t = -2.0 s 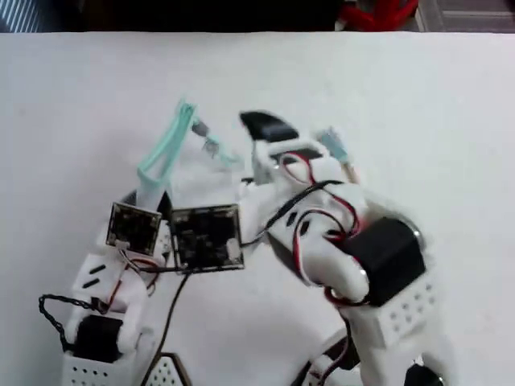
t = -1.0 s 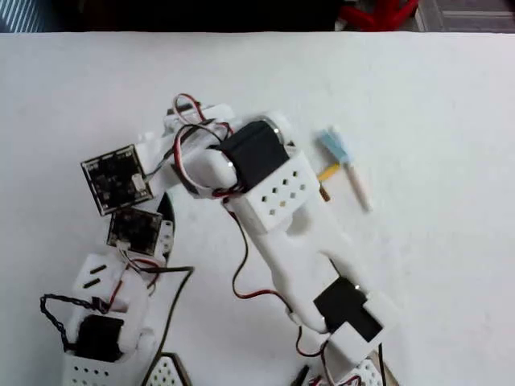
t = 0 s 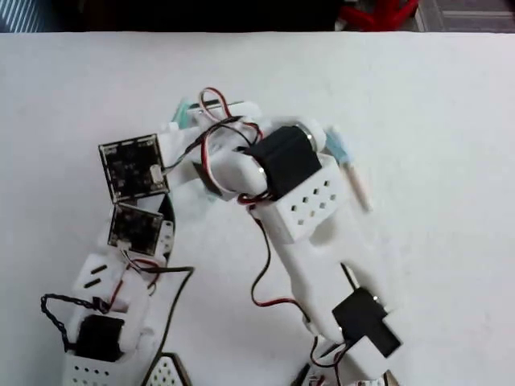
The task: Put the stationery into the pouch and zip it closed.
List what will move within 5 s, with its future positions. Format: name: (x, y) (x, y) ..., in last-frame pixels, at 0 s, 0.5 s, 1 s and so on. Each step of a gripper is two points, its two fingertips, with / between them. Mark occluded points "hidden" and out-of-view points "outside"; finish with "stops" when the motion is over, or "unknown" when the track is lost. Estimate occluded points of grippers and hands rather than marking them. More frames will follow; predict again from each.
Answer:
left gripper: (153, 187)/(168, 191) (151, 187)/(166, 192) (137, 185)/(199, 195) (159, 188)/(216, 195) (167, 184)/(194, 180) stops
right gripper: (200, 149)/(192, 112) (181, 146)/(177, 129) (185, 145)/(181, 129) (199, 142)/(195, 126) (197, 145)/(193, 123) (203, 151)/(196, 87) (326, 72)/(359, 62) (323, 100)/(354, 90) (319, 128)/(349, 119) (319, 145)/(344, 135) (322, 150)/(338, 141)

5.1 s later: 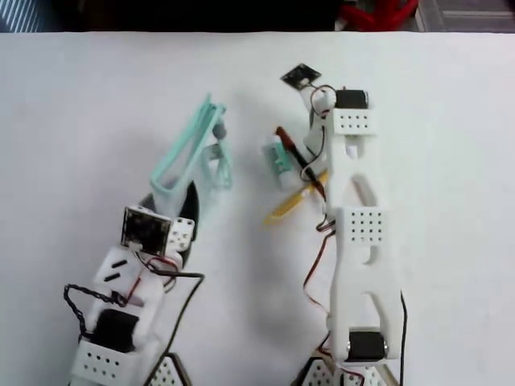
translucent pouch with mint zipper: (190, 161) (190, 161) (190, 161) (190, 161) (189, 161) (185, 161) (183, 161) (183, 161) (183, 161) (179, 160) (178, 159)
left gripper: (167, 184)/(193, 180) (167, 184)/(193, 180) (167, 184)/(193, 180) (167, 184)/(193, 180) (164, 184)/(195, 181) (157, 185)/(200, 182) (151, 185)/(204, 183) (151, 185)/(204, 182) (151, 185)/(202, 181) (150, 185)/(195, 180) (150, 185)/(194, 179)
right gripper: (323, 150)/(337, 142) (334, 130)/(349, 121) (261, 130)/(279, 119) (188, 130)/(209, 116) (145, 129)/(167, 114) (146, 129)/(167, 114) (150, 128)/(176, 108) (203, 114)/(248, 83) (322, 107)/(367, 94) (336, 146)/(369, 137) (340, 157)/(366, 150)

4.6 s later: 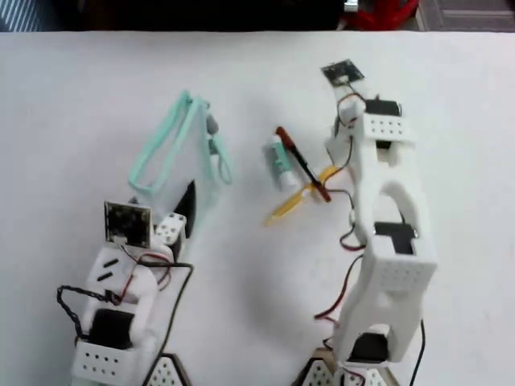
white and lavender pen: hidden hidden (351, 168) (353, 167) (367, 152) (359, 97) (260, 82) (157, 66) (134, 78) hidden hidden
right gripper: (339, 154)/(369, 146) (341, 158)/(365, 151) (343, 163)/(360, 157) (347, 162)/(357, 158) (360, 146)/(369, 142) (326, 124)/(356, 105) (241, 103)/(268, 85) (149, 80)/(168, 67) (128, 93)/(145, 82) (147, 116)/(167, 103) (162, 129)/(187, 111)

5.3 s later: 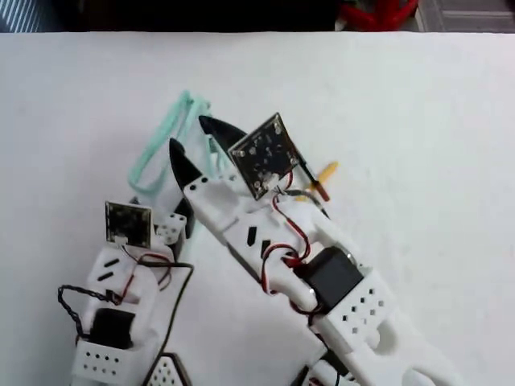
red and black pen: (303, 163) (303, 163) (303, 163) (303, 163) (303, 163) (303, 163) (301, 154) (298, 143) (296, 131) (245, 100) (152, 73)
left gripper: (150, 185)/(194, 179) (150, 185)/(203, 184) stops
right gripper: (171, 138)/(200, 116) (244, 129)/(275, 113) (273, 135)/(302, 123) (290, 145)/(316, 136) (290, 156)/(314, 149) (290, 162)/(309, 154) (291, 155)/(307, 149) (291, 146)/(305, 141) (291, 138)/(303, 133) (239, 108)/(252, 98) (144, 81)/(158, 67)

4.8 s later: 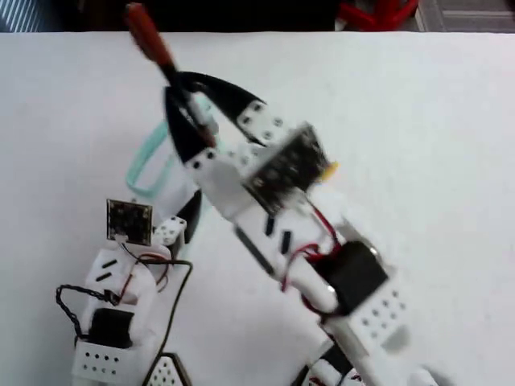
red and black pen: (172, 76) (121, 68) (151, 104) (175, 133) hidden hidden hidden hidden hidden hidden hidden
left gripper: (150, 185)/(201, 187) (150, 185)/(201, 187) (150, 185)/(201, 187) (150, 185)/(201, 187) (150, 185)/(201, 187) (149, 185)/(198, 187) (148, 185)/(189, 185) (148, 185)/(188, 184) (148, 185)/(188, 184) (148, 185)/(188, 184) (155, 186)/(194, 186)
right gripper: (167, 86)/(180, 72) (111, 73)/(126, 61) (132, 96)/(156, 75) (166, 114)/(198, 90) (248, 118)/(284, 104) (305, 139)/(340, 130) (300, 150)/(332, 142) (274, 149)/(305, 140) (267, 155)/(295, 147) (267, 165)/(290, 157) (271, 166)/(288, 160)

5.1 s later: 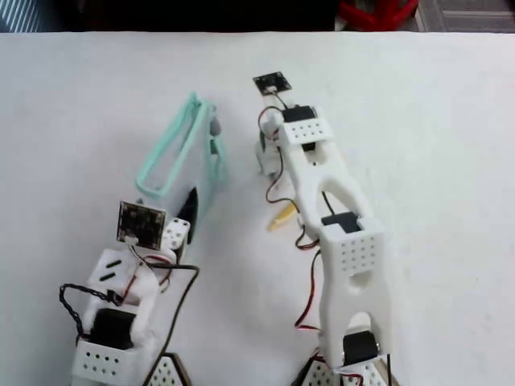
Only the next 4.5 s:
green and white glue stick: (281, 163) (281, 147) (233, 105) (170, 106) (156, 112) (147, 119) hidden hidden hidden hidden
right gripper: (272, 166)/(288, 160) (275, 151)/(292, 144) (230, 123)/(252, 108) (162, 124)/(186, 103) (149, 128)/(170, 109) (140, 133)/(161, 115) (142, 134)/(171, 106) (204, 135)/(239, 108) (303, 138)/(339, 123) (297, 162)/(331, 171)

